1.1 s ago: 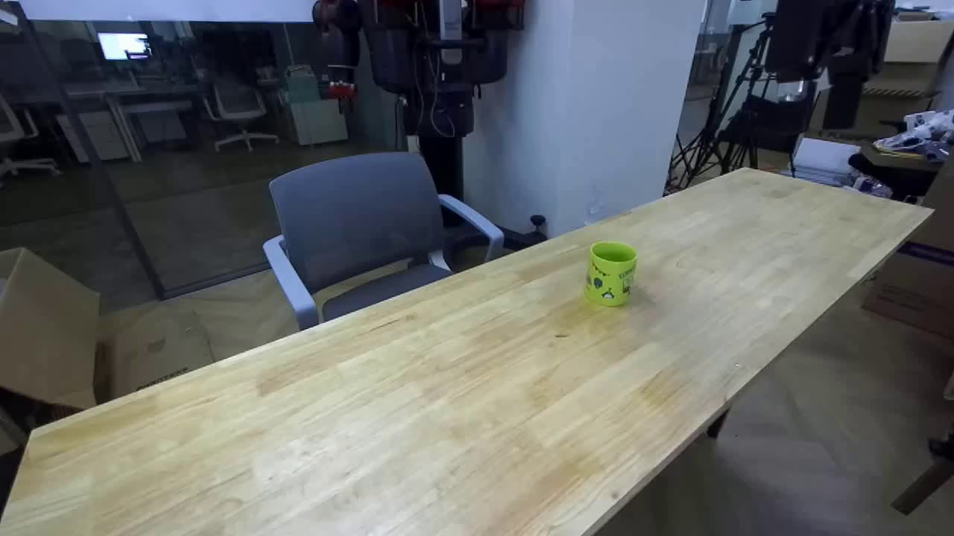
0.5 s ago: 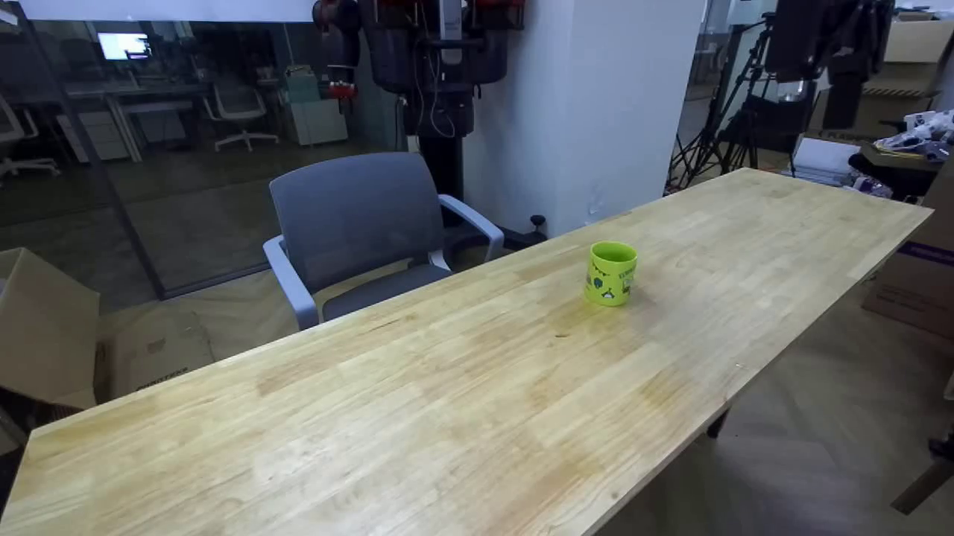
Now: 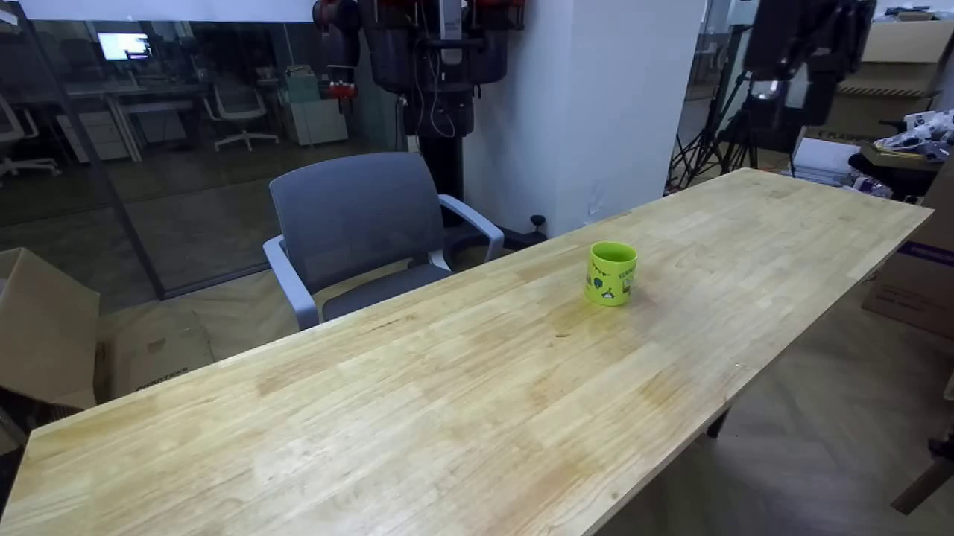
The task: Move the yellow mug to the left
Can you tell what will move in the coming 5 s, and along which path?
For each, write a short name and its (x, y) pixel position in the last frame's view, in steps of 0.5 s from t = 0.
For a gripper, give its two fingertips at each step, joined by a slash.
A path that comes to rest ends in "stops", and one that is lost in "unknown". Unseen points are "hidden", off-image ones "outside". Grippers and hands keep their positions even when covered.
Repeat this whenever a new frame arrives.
gripper: (806, 123)/(760, 127) (709, 103)/(663, 117) (707, 110)/(663, 125) (689, 144)/(663, 158) (668, 159)/(655, 178) (631, 186)/(616, 205) (623, 224)/(611, 242) (623, 233)/(612, 251) (623, 253)/(612, 272) (615, 266)/(608, 279) (607, 273)/(606, 275)

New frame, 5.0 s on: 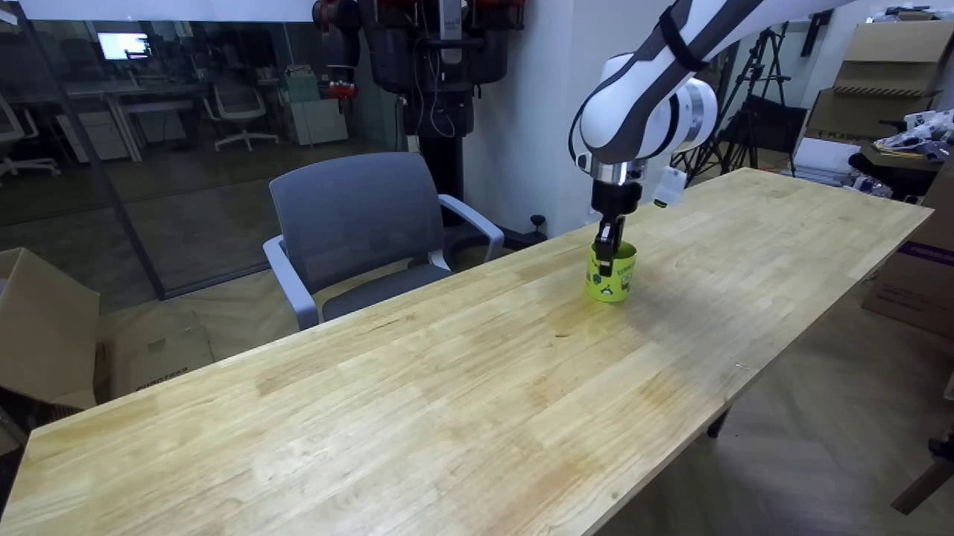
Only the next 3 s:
yellow-green patterned mug: (610, 271) (605, 273) (581, 280) (559, 289) (544, 296) stops
gripper: (607, 273)/(606, 275) (605, 273)/(604, 275) (582, 280)/(581, 283) (547, 294)/(546, 296) (539, 295)/(536, 301) (537, 262)/(523, 282) (539, 257)/(522, 280)

